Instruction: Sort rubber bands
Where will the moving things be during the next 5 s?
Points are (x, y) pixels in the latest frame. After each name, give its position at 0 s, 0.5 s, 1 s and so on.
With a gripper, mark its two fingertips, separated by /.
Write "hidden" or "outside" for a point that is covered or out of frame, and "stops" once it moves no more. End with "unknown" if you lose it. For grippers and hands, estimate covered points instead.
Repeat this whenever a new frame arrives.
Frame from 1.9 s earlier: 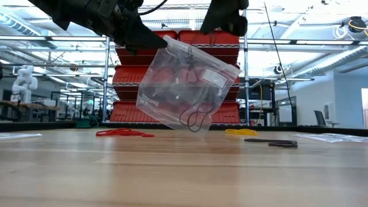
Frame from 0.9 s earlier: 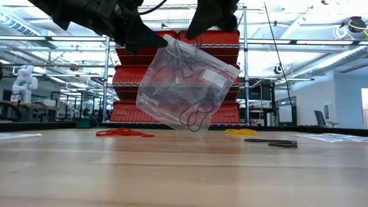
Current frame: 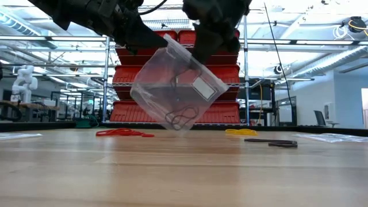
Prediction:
black rubber band: (182, 118) (184, 116) (189, 118) (193, 117) stops
black rubber band: (185, 75) (179, 94) (186, 101) (190, 105) (189, 105) stops
black rubber band: (273, 143) (273, 143) (273, 143) (273, 143) (273, 143) (273, 143) (271, 142) (258, 132) (232, 89) (206, 45) (199, 28)
robot's right gripper: (191, 68)/(191, 68) (178, 57)/(183, 63) (204, 11)/(206, 22) (285, 74)/(278, 75) (277, 132)/(273, 133) (285, 139)/(278, 139) (280, 149)/(272, 144) (260, 151)/(260, 151) (233, 83)/(233, 83) (202, 22)/(202, 22) (201, 23)/(201, 23)

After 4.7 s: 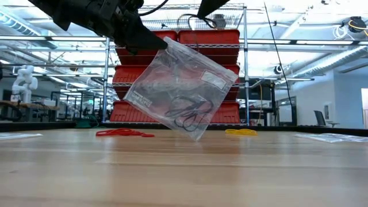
clear zip bag: (182, 87) (182, 87) (182, 87) (181, 88) (182, 88) (181, 88) (178, 87) (180, 87) (169, 86) (173, 78) (183, 74)
black rubber band: (193, 117) (193, 117) (193, 117) (195, 117) (197, 117) (196, 117) (193, 116) (184, 118) (158, 117) (160, 108) (178, 104)
black rubber band: (188, 108) (188, 108) (188, 108) (190, 108) (192, 109) (191, 109) (190, 107) (181, 109) (160, 109) (160, 101) (175, 98)
black rubber band: (196, 28) (201, 29) (205, 30) (199, 50) (194, 57) (192, 58) (192, 59) (193, 57) (187, 65) (183, 73) (183, 91)
robot's right gripper: (199, 18)/(199, 18) (202, 25)/(202, 25) (204, 22)/(204, 22) (195, 53)/(195, 53) (197, 43)/(197, 43) (195, 55)/(195, 55) (187, 55)/(187, 55) (185, 54)/(185, 54) (176, 75)/(176, 75) (173, 50)/(175, 56) (180, 42)/(182, 48)

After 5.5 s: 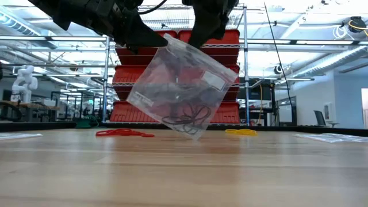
clear zip bag: (183, 86) (186, 90) (190, 94) (197, 105) (196, 119) (198, 134) (199, 138) (200, 139) (191, 127) (188, 133) (192, 136)
black rubber band: (189, 120) (190, 123) (191, 126) (196, 130) (200, 136) (203, 137) (200, 138) (195, 139) (198, 123) (187, 133) (184, 137)
black rubber band: (185, 115) (186, 118) (187, 120) (192, 126) (196, 134) (198, 136) (195, 137) (190, 137) (191, 121) (181, 132) (179, 136)
black rubber band: (190, 114) (190, 118) (190, 121) (195, 127) (198, 135) (201, 136) (198, 137) (193, 137) (195, 121) (184, 131) (182, 135)
robot's left gripper: (167, 44)/(167, 44) (166, 45)/(166, 45) (167, 41)/(167, 41) (186, 67)/(186, 67) (177, 98)/(174, 96) (199, 78)/(194, 64) (204, 116)/(205, 114) (200, 149)/(200, 149) (201, 102)/(201, 102) (190, 116)/(190, 116) (193, 113)/(195, 111)
robot's right gripper: (188, 50)/(190, 54) (221, 42)/(221, 45) (242, 41)/(241, 44) (263, 58)/(263, 59) (278, 58)/(278, 58) (273, 67)/(273, 67) (266, 68)/(266, 68) (253, 66)/(253, 66) (207, 119)/(207, 119) (215, 150)/(215, 150) (246, 147)/(246, 147)

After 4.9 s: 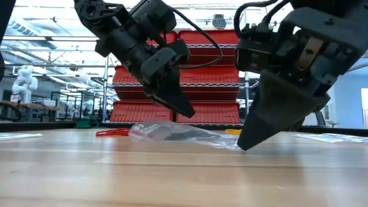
clear zip bag: (191, 136) (195, 136) (200, 137) (204, 137) (204, 137) (204, 137) (210, 138) (215, 131) (205, 117) (197, 107) (196, 105)
black rubber band: (184, 136) (184, 138) (184, 140) (184, 141) (184, 142) (184, 142) (188, 142) (195, 140) (191, 133) (183, 128) (183, 128)
black rubber band: (179, 136) (178, 137) (177, 139) (177, 141) (177, 141) (177, 141) (180, 141) (188, 139) (187, 129) (183, 119) (183, 119)
black rubber band: (182, 135) (181, 136) (181, 138) (181, 139) (181, 139) (181, 139) (184, 140) (188, 137) (182, 129) (174, 122) (174, 121)
robot's left gripper: (191, 115)/(193, 113) (179, 123)/(180, 123) (163, 132)/(163, 132) (140, 133)/(139, 133) (150, 92)/(150, 92) (154, 69)/(154, 69) (160, 78)/(159, 72) (161, 83)/(161, 77) (159, 78)/(158, 71) (164, 69)/(163, 62) (164, 69)/(163, 66)
robot's right gripper: (240, 143)/(240, 143) (253, 149)/(253, 149) (284, 140)/(284, 140) (278, 83)/(278, 83) (227, 91)/(227, 91) (218, 122)/(221, 129) (198, 146)/(200, 148) (192, 128)/(192, 128) (185, 75)/(185, 75) (181, 70)/(181, 70) (178, 67)/(178, 67)

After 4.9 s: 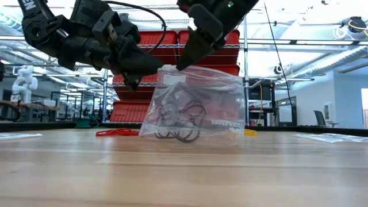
clear zip bag: (195, 105) (199, 104) (201, 105) (201, 106) (200, 106) (199, 107) (192, 109) (176, 111) (178, 111) (181, 110) (185, 110)
black rubber band: (182, 128) (186, 127) (190, 127) (191, 127) (190, 128) (189, 128) (180, 129) (159, 127) (161, 127) (164, 128) (169, 129)
black rubber band: (182, 119) (186, 121) (189, 120) (190, 121) (189, 122) (188, 122) (179, 124) (157, 123) (159, 123) (163, 124) (168, 125)
black rubber band: (173, 121) (177, 121) (181, 121) (181, 121) (181, 122) (180, 122) (170, 124) (149, 123) (152, 123) (156, 124) (160, 125)
robot's left gripper: (164, 69)/(163, 65) (165, 69)/(164, 69) (165, 70)/(165, 70) (164, 74)/(164, 74) stops
robot's right gripper: (179, 68)/(179, 68) (179, 67)/(179, 67) (172, 53)/(174, 57) (169, 59)/(171, 64) (168, 69)/(170, 73) (169, 71)/(169, 73) (175, 77)/(175, 78) (190, 89)/(190, 89) (219, 102)/(219, 102) (227, 97)/(227, 97) (214, 78)/(215, 81)

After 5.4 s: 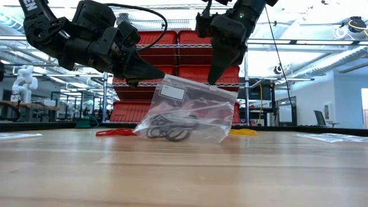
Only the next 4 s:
clear zip bag: (189, 110) (189, 110) (188, 110) (188, 110) (188, 111) (189, 111) (188, 112) (162, 118) (145, 120)
black rubber band: (173, 130) (173, 130) (170, 131) (170, 131) (172, 131) (174, 131) (178, 130) (163, 125) (144, 127)
black rubber band: (171, 126) (171, 126) (170, 126) (170, 126) (171, 126) (173, 126) (175, 127) (160, 124) (141, 126)
black rubber band: (163, 126) (163, 126) (161, 126) (161, 126) (163, 126) (165, 126) (170, 126) (156, 124) (138, 126)
robot's left gripper: (164, 76)/(164, 76) (164, 76)/(164, 76) (164, 76)/(164, 76) (164, 76)/(164, 76) (164, 76)/(164, 76) (164, 76)/(164, 76) (166, 83)/(166, 82) (149, 100)/(149, 100) (135, 105)/(137, 106)
robot's right gripper: (209, 81)/(211, 83) (212, 92)/(212, 93) (217, 94)/(217, 94) (226, 97)/(226, 97) (231, 98)/(231, 98) (226, 88)/(226, 88) (221, 74)/(222, 74) stops

